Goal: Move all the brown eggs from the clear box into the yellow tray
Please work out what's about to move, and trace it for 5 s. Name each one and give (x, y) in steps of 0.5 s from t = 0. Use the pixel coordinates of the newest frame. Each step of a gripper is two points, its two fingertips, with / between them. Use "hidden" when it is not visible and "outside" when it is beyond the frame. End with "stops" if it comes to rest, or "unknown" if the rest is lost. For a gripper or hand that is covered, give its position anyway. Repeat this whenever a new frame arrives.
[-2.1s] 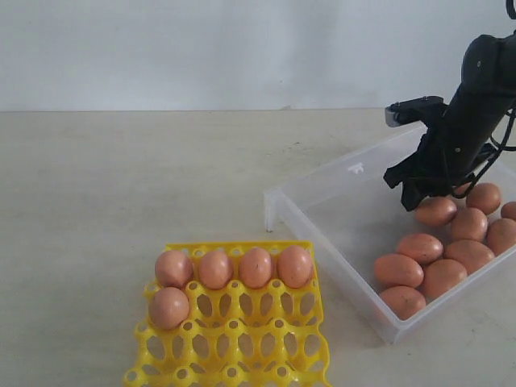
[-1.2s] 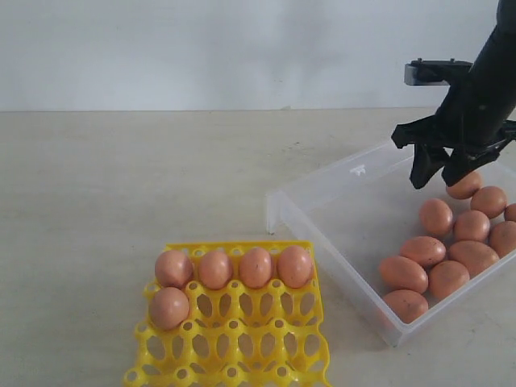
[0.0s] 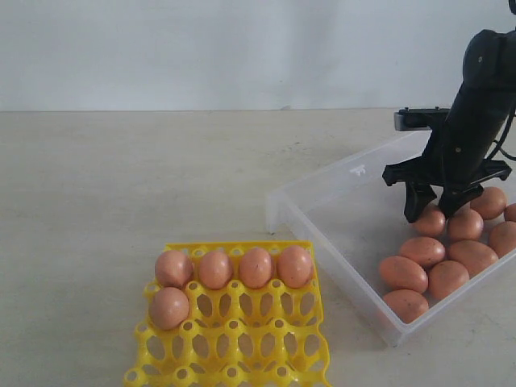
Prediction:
brown egg: (429, 220) (430, 207) (433, 175) (411, 78) (348, 42) (205, 235) (188, 294) (212, 278) (211, 283) (207, 299) (207, 299)
robot's right gripper: (413, 220)/(441, 217) (408, 211)/(436, 209) (414, 169)/(444, 169) outside (349, 3)/(372, 4) (157, 277)/(177, 249) (173, 289)/(193, 267) (200, 287)/(219, 262) (197, 294)/(216, 269) (195, 310)/(215, 284) (195, 310)/(215, 284)

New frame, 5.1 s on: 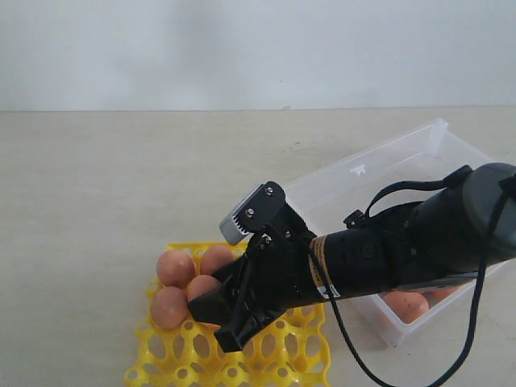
brown egg: hidden hidden hidden hidden (422, 252) (422, 252) (422, 252) (422, 252) (422, 252) (422, 252) (410, 243)
robot's right gripper: (194, 310)/(214, 284) (188, 310)/(208, 283) (188, 313)/(208, 286) (180, 327)/(212, 280) (164, 168)/(185, 143) outside (399, 130)/(402, 129) (446, 250)/(444, 217) (434, 240)/(427, 205) (418, 259)/(411, 226) (415, 270)/(410, 246)

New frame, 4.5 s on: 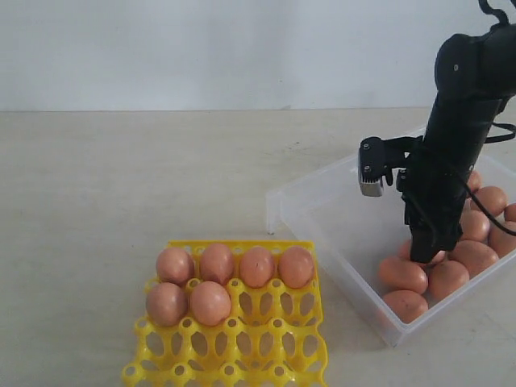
brown egg: (422, 252) (410, 243) (398, 235) (354, 145) (371, 87) (467, 100) hidden (268, 0) (245, 137) (222, 285) (236, 286)
brown egg: (403, 275) (395, 275) (386, 275) (386, 274) (386, 276) (386, 276) (386, 276) (386, 276) hidden hidden hidden
robot's right gripper: (418, 259)/(411, 226) (415, 270)/(410, 246) (375, 247)/(384, 227) (300, 119)/(324, 120) (326, 63)/(353, 38) (448, 45)/(487, 6) outside outside (215, 191)/(232, 186) (200, 288)/(224, 260) (215, 295)/(239, 271)

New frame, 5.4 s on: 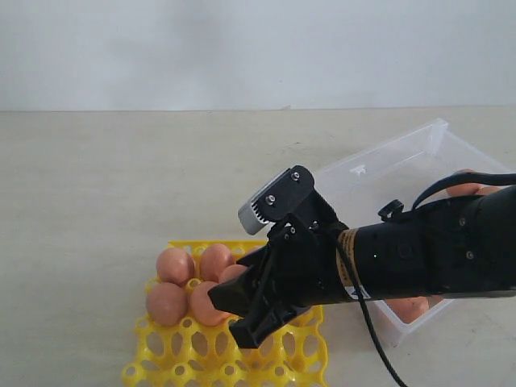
brown egg: (237, 289) (246, 280) (244, 285) (242, 289) (246, 295) (253, 300) (256, 303) stops
robot's right gripper: (215, 297)/(238, 270) (225, 285)/(248, 260) (220, 297)/(243, 272) (220, 297)/(243, 271) (217, 301)/(245, 268) (212, 283)/(241, 250) (281, 70)/(295, 59) outside (498, 79)/(498, 79) outside outside

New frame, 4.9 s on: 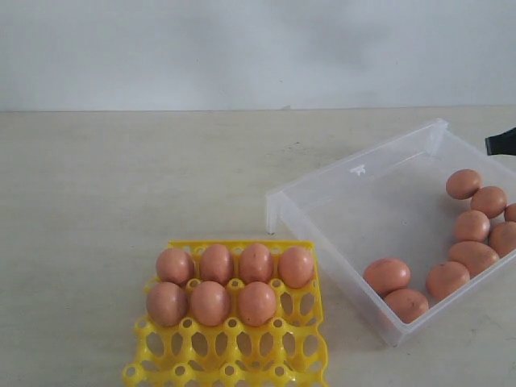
brown egg: (471, 227) (471, 227) (471, 227) (471, 227) (471, 227) (471, 227) (471, 227) (471, 227) (466, 228) (464, 229) (465, 217)
robot's right gripper: outside outside outside (336, 53)/(337, 53) outside (514, 180)/outside (453, 183)/(494, 189) (446, 199)/(487, 208) (443, 225)/(485, 235) (443, 236)/(478, 245) (445, 236)/(478, 243)

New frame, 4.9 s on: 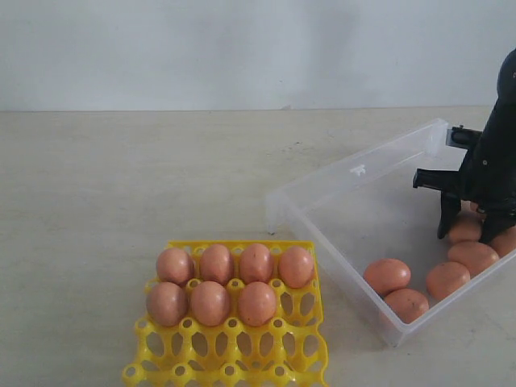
brown egg: (464, 228) (467, 174) (502, 35) hidden hidden hidden (497, 24) (386, 51) (302, 71) hidden hidden
brown egg: hidden (456, 180) (445, 177) (446, 179) (448, 183) (453, 192) (456, 198) stops
brown egg: (489, 202) (483, 198) (481, 199) (480, 202) (480, 206) (481, 212) stops
robot's right gripper: (445, 236)/(478, 244) (447, 177)/(480, 183) (483, 22)/outside outside (246, 48)/outside (310, 119)/(335, 85) (469, 71)/(494, 31) (362, 36)/(397, 31) (260, 139)/(273, 111) (292, 238)/(303, 202) (336, 158)/(361, 138)

